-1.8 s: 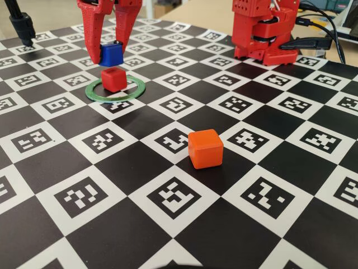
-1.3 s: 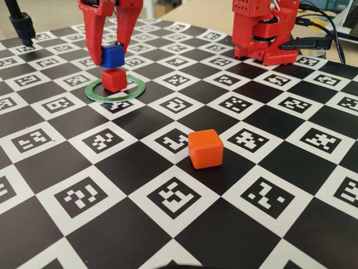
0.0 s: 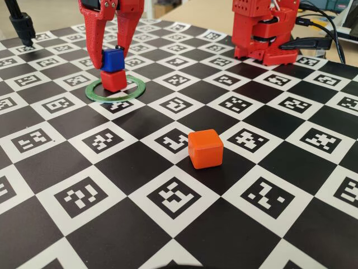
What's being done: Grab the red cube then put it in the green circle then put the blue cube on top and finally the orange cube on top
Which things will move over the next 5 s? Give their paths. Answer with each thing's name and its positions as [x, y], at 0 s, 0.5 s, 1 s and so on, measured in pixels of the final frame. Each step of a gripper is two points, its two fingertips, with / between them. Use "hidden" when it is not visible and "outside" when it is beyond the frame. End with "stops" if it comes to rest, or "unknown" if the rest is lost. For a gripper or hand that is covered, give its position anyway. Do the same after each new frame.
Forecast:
red robot gripper: [100, 68]/[122, 58] [95, 69]/[122, 59] [87, 70]/[123, 60] [83, 65]/[124, 58] [86, 46]/[127, 43] [108, 29]/[147, 27] [140, 22]/[180, 19] [162, 51]/[208, 43] [177, 104]/[231, 89] [184, 152]/[233, 129] [169, 163]/[222, 139]

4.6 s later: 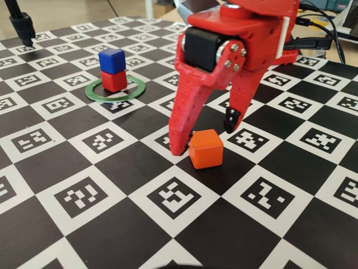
orange cube: [205, 149] [205, 149] [205, 149] [205, 149] [205, 149] [205, 149] [205, 149] [205, 149] [218, 149] [223, 147] [217, 123]
red robot gripper: [178, 155]/[229, 133] [166, 165]/[220, 141] [168, 164]/[223, 143] [170, 165]/[228, 148] [174, 167]/[233, 153] [173, 166]/[235, 156] [171, 165]/[236, 158] [169, 164]/[236, 159] [197, 167]/[238, 162] [205, 167]/[241, 160] [199, 142]/[235, 135]

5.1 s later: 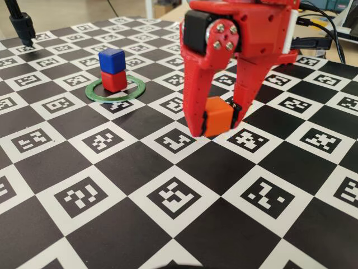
orange cube: [215, 117] [201, 71] [174, 27] [141, 6] [137, 8] [124, 9] [114, 13] [113, 22] [112, 31] [113, 33] [116, 33]
red robot gripper: [198, 136]/[233, 128] [187, 91]/[216, 81] [162, 46]/[189, 37] [127, 20]/[156, 16] [126, 22]/[150, 15] [113, 23]/[136, 18] [102, 26]/[126, 23] [102, 36]/[126, 31] [102, 45]/[125, 39] [104, 48]/[126, 41] [108, 48]/[129, 40]

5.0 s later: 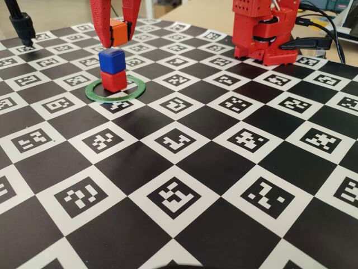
orange cube: [116, 33] [116, 33] [112, 35] [111, 36] [110, 36] [110, 37] [109, 38] [109, 39] stops
red robot gripper: [108, 48]/[129, 40] [108, 48]/[129, 40] [105, 49]/[125, 43] [104, 50]/[125, 43] [103, 51]/[124, 44] [102, 52]/[123, 45] [102, 53]/[123, 46] [102, 54]/[123, 46] [100, 55]/[123, 47] [95, 57]/[125, 48] [90, 59]/[126, 49]

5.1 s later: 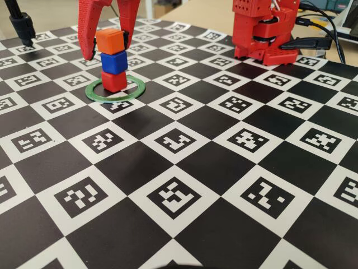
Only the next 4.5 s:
red robot gripper: [89, 60]/[126, 49] [95, 48]/[132, 38] [104, 34]/[140, 28] [124, 12]/[159, 15] [160, 26]/[169, 29] [178, 44]/[177, 45] [193, 60]/[191, 61] [211, 74]/[208, 74] [217, 71]/[213, 71] [217, 71]/[213, 72]

